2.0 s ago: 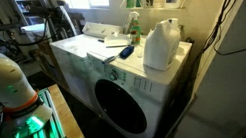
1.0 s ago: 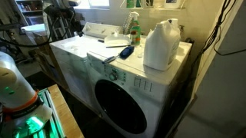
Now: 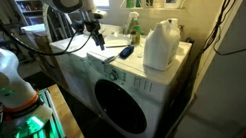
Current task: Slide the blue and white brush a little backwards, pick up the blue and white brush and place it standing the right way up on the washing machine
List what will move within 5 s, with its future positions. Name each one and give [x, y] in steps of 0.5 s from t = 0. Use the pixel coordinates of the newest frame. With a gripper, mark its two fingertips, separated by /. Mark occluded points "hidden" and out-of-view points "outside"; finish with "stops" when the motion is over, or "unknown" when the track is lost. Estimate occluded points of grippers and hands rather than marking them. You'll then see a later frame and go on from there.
blue and white brush: [121, 54] [121, 54] [121, 54] [121, 54] [121, 54] [121, 55] [121, 55] [118, 55] [114, 56] [110, 57] [110, 57]
gripper: [103, 50]/[98, 46] [105, 50]/[99, 46] [115, 52]/[107, 49] [116, 54]/[111, 51] [118, 56]/[113, 54] [118, 58]/[116, 56] [118, 58]/[116, 57] [114, 59]/[113, 59] [112, 62]/[109, 61] [113, 62]/[106, 60] [113, 61]/[105, 59]

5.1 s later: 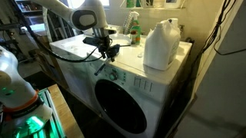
gripper: [113, 61]/[105, 59] [108, 62]/[99, 59] [101, 62]/[93, 61] [101, 63]/[94, 62] [94, 65]/[90, 67] [96, 62]/[94, 69] [98, 62]/[95, 70] [100, 62]/[97, 70] [100, 62]/[98, 72] [99, 62]/[99, 72] [101, 61]/[102, 71]

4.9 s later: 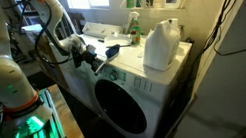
blue and white brush: [110, 57] [110, 57] [109, 56] [110, 52] [111, 48] [112, 45] [113, 46] [113, 47] [113, 48] [111, 48] [107, 48]
gripper: [100, 62]/[100, 71] [102, 61]/[104, 71] [103, 63]/[103, 68] [102, 59]/[103, 63] [103, 53]/[104, 57] [106, 50]/[106, 53] [103, 47]/[101, 49] [105, 47]/[102, 48] [108, 50]/[104, 50] [105, 50]/[101, 49] [102, 49]/[99, 47]

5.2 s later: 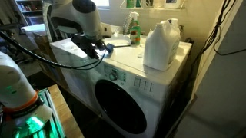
blue and white brush: [105, 48] [105, 49] [105, 48] [106, 45] [110, 42] [117, 44] [121, 47] [122, 50] stops
gripper: [101, 50]/[97, 47] [101, 51]/[98, 48] [101, 51]/[98, 48] [103, 46]/[101, 43] [106, 41]/[104, 37] [113, 46]/[112, 41] [117, 54]/[117, 49] [119, 55]/[118, 47] [120, 59]/[120, 46] [122, 58]/[119, 45] [118, 48]/[111, 37]

